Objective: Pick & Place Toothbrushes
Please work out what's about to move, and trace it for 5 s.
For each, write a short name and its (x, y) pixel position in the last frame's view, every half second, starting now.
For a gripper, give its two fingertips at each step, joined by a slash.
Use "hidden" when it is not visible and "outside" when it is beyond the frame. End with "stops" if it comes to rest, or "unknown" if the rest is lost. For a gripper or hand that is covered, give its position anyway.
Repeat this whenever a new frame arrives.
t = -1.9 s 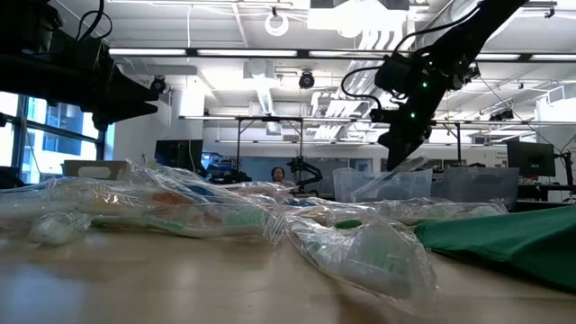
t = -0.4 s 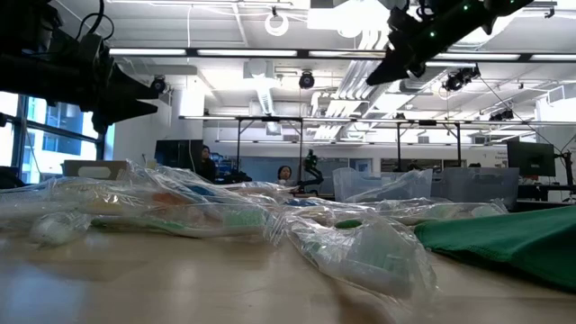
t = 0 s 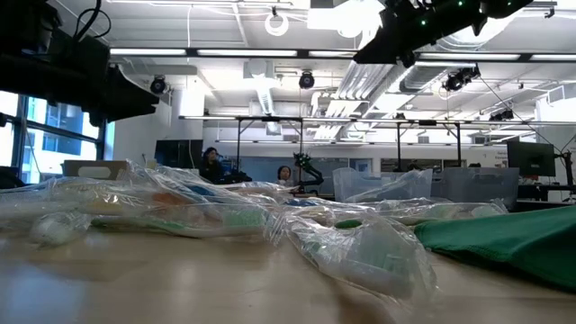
robot's right gripper: (353, 59)/(356, 61) (336, 61)/(337, 65) (336, 85)/(336, 85) (340, 90)/(340, 91) (340, 90)/(340, 91) (340, 92)/(340, 92) (350, 105)/(350, 105) (353, 111)/(355, 113) (324, 140)/(330, 145) (318, 173)/(322, 176) (318, 173)/(322, 176)

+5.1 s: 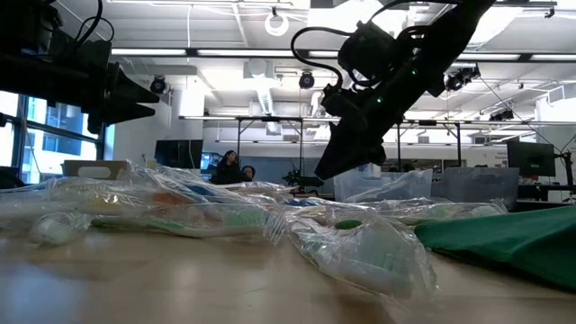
robot's right gripper: (318, 173)/(322, 176) (324, 179)/(328, 181) (326, 178)/(330, 180) (338, 207)/(342, 207) (339, 206)/(344, 206) (343, 208)/(343, 208) (333, 195)/(333, 195) (331, 184)/(331, 184) (346, 193)/(353, 193) (347, 203)/(354, 203) (347, 209)/(355, 210)

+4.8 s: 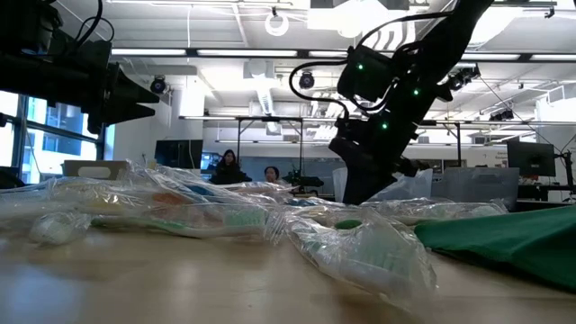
wrapped green and white toothbrush: (340, 207) (340, 207) (340, 207) (339, 206) (334, 197) (327, 162) (320, 125) (309, 99) (306, 93) (301, 88) (297, 85)
robot's left gripper: (154, 115)/(158, 104) (154, 115)/(158, 104) (154, 115)/(158, 104) (154, 115)/(158, 104) (154, 115)/(158, 104) (154, 115)/(158, 104) (154, 114)/(158, 103) (155, 112)/(159, 100) (158, 84)/(162, 72) (174, 93)/(177, 80) (197, 97)/(198, 82)
robot's right gripper: (347, 203)/(354, 203) (343, 214)/(350, 214) (341, 212)/(348, 212) (343, 211)/(344, 211) (339, 206)/(340, 206) (329, 162)/(330, 162) (320, 116)/(320, 116) (309, 96)/(309, 96) (310, 94)/(310, 94) (304, 87)/(304, 88) (299, 82)/(299, 82)

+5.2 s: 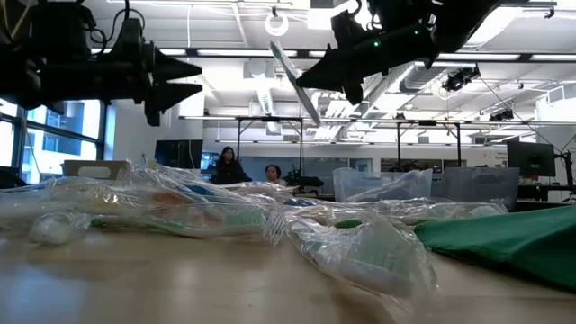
wrapped green and white toothbrush: (295, 84) (295, 84) (292, 75) (290, 67) (291, 70) (292, 73) (293, 75) (291, 74) (290, 77) stops
robot's left gripper: (204, 85)/(203, 69) (249, 75)/(252, 61) (268, 69)/(273, 56) (269, 61)/(273, 49) (281, 61)/(284, 47) (281, 57)/(284, 42) (281, 61)/(284, 46) (282, 60)/(283, 53) (283, 57)/(283, 56) (283, 61)/(283, 60) (283, 63)/(283, 63)
robot's right gripper: (298, 82)/(299, 82) (298, 82)/(298, 82) (298, 78)/(298, 78) (294, 66)/(294, 67) (295, 71)/(295, 72) (296, 78)/(296, 78) (295, 73)/(295, 74) (295, 73)/(295, 73) (295, 74)/(296, 74) (296, 75)/(296, 77) (306, 66)/(307, 81)

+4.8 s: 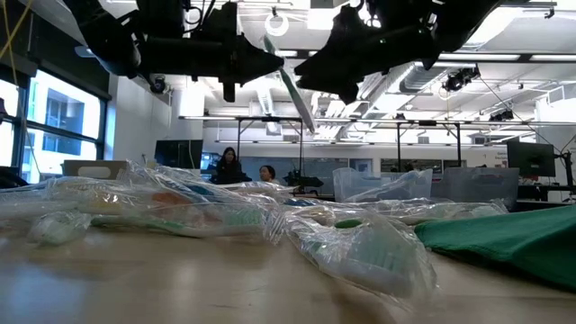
wrapped green and white toothbrush: (290, 83) (287, 78) (252, 77) (197, 86) (156, 110) (133, 141) hidden hidden hidden hidden hidden
robot's left gripper: (283, 63)/(283, 63) (279, 58)/(279, 57) (250, 60)/(250, 60) (195, 59)/(195, 59) (139, 103)/(140, 103) (128, 135)/(128, 135) (119, 146)/(131, 146) (156, 129)/(171, 126) (175, 125)/(186, 124) (208, 100)/(209, 100) (221, 83)/(221, 83)
robot's right gripper: (296, 71)/(298, 83) (329, 61)/(329, 75) (338, 82)/(342, 91) (338, 82)/(342, 92) (338, 83)/(342, 92) (339, 85)/(343, 94) (340, 87)/(345, 96) (341, 88)/(345, 97) (342, 90)/(347, 99) (353, 103)/(356, 110) (372, 106)/(366, 114)

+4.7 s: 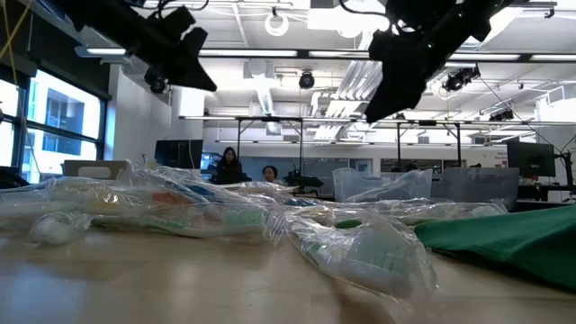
wrapped blue and white toothbrush: (318, 206) (318, 206) (318, 206) (318, 206) (317, 206) (314, 195) (320, 144) (351, 94) (379, 112) (387, 135) (388, 169)
robot's left gripper: (217, 87)/(217, 87) (223, 89)/(223, 89) (218, 99)/(218, 99) (216, 103)/(216, 103) (216, 103)/(216, 103) (216, 103)/(216, 103) (215, 107)/(215, 107) stops
robot's right gripper: (366, 115)/(368, 122) (352, 95)/(345, 105) (328, 177)/(328, 176) (327, 209)/(327, 206) (325, 207)/(325, 206) (325, 204)/(325, 204) (338, 142)/(338, 142) (370, 93)/(371, 93) (398, 113)/(398, 113) (402, 140)/(402, 139) (398, 169)/(398, 169)

